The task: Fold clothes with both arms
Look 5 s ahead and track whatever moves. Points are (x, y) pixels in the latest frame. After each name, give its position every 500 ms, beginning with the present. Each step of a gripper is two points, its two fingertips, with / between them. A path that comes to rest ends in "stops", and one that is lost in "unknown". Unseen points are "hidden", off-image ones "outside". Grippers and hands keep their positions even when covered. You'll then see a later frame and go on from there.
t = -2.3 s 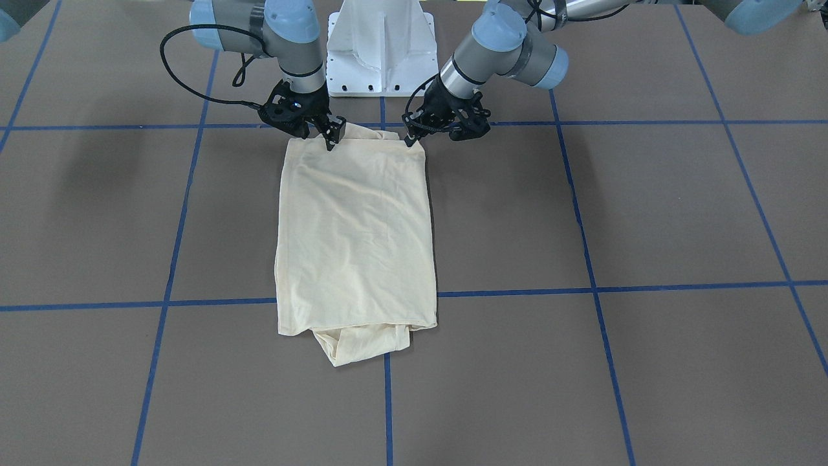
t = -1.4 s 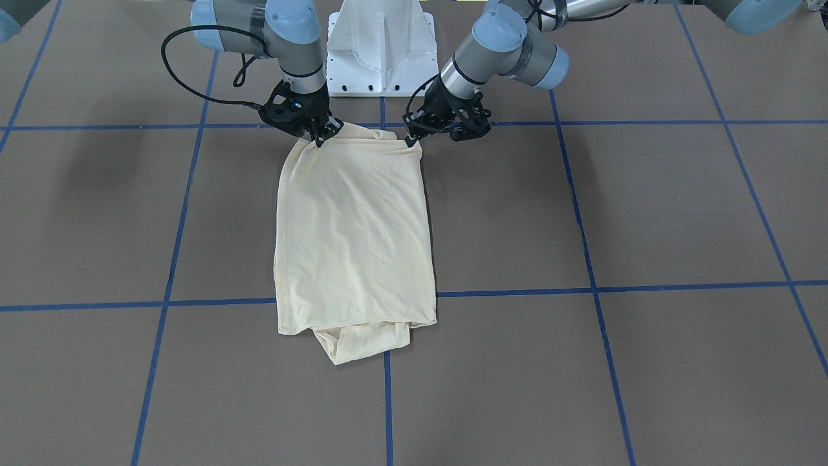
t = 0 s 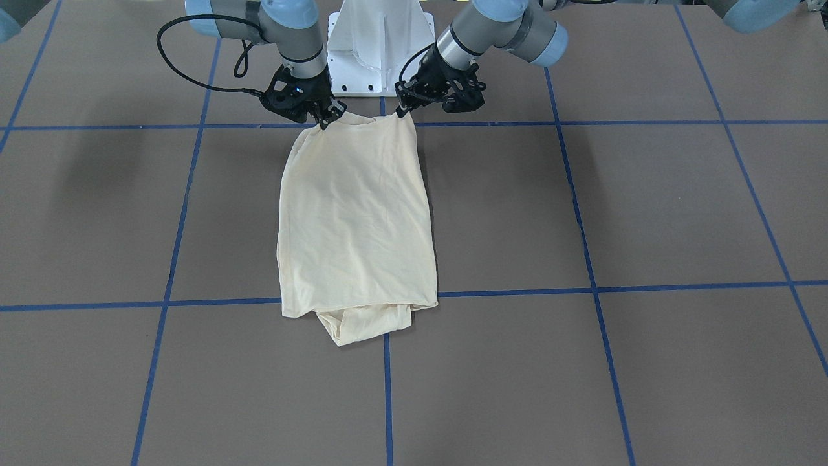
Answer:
cream cloth garment: (357, 230) (357, 230) (356, 229) (356, 239) (357, 249) stops
robot's left gripper: (398, 112)/(397, 112) (398, 104)/(397, 105) (408, 131)/(407, 131) (417, 190)/(416, 191) (421, 235)/(420, 235) (426, 258)/(425, 258) (427, 268)/(426, 268) (422, 265)/(420, 265) (435, 256)/(414, 261) (484, 234)/(454, 240) (523, 229)/(493, 232)
robot's right gripper: (325, 122)/(324, 121) (326, 115)/(325, 115) (318, 145)/(316, 145) (316, 185)/(315, 185) (321, 237)/(320, 237) (318, 260)/(316, 259) (312, 268)/(310, 267) (318, 268)/(315, 267) (329, 271)/(309, 260) (353, 246)/(313, 231) (369, 226)/(325, 222)

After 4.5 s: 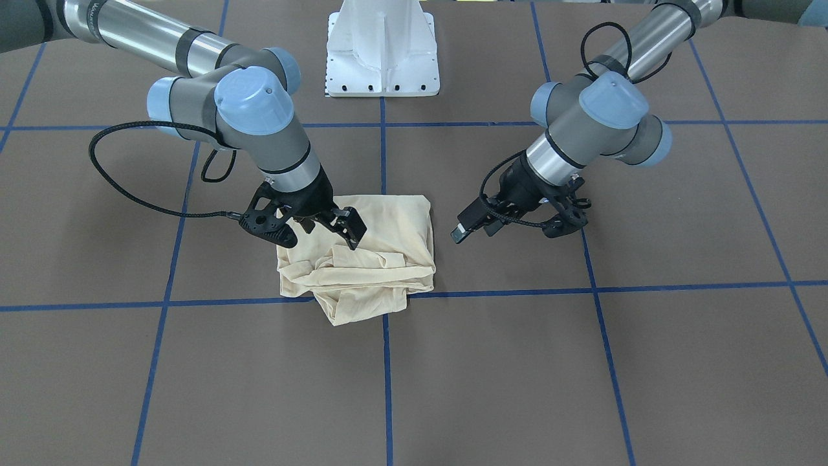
robot's left gripper: (483, 234)/(453, 240) (522, 229)/(492, 232) (532, 225)/(502, 228) (533, 223)/(503, 226) (535, 225)/(505, 228) (535, 224)/(505, 227) (536, 224)/(506, 226) (536, 223)/(507, 226) (539, 223)/(509, 225) (542, 224)/(513, 227) (578, 233)/(548, 234)
robot's right gripper: (353, 247)/(312, 232) (369, 226)/(325, 222) (374, 241)/(329, 242) (385, 268)/(339, 268) (383, 307)/(334, 307) (385, 317)/(336, 317) (407, 289)/(356, 291) (402, 278)/(354, 281) (400, 299)/(352, 303) (402, 316)/(354, 321) (382, 313)/(327, 316)

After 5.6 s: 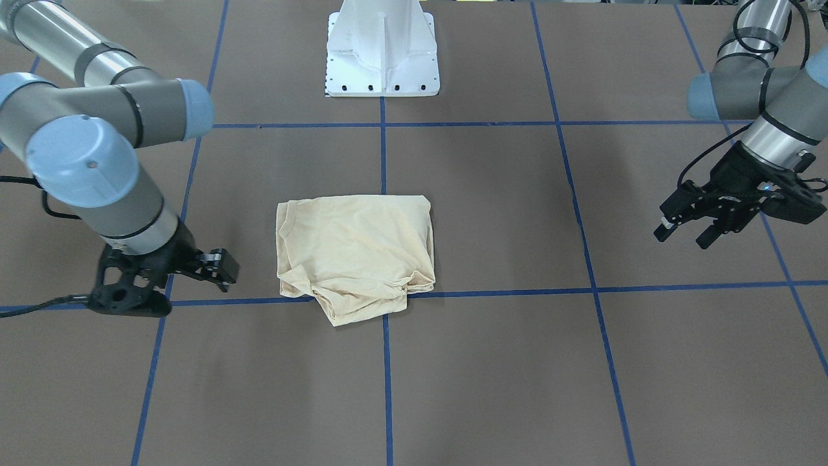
robot's left gripper: (693, 246)/(655, 239) (797, 247)/(748, 238) outside/(798, 236) outside/(813, 221) outside/(813, 210) outside outside outside outside outside outside
robot's right gripper: (232, 287)/(175, 284) (69, 263)/(6, 270) outside outside outside outside outside outside outside outside outside

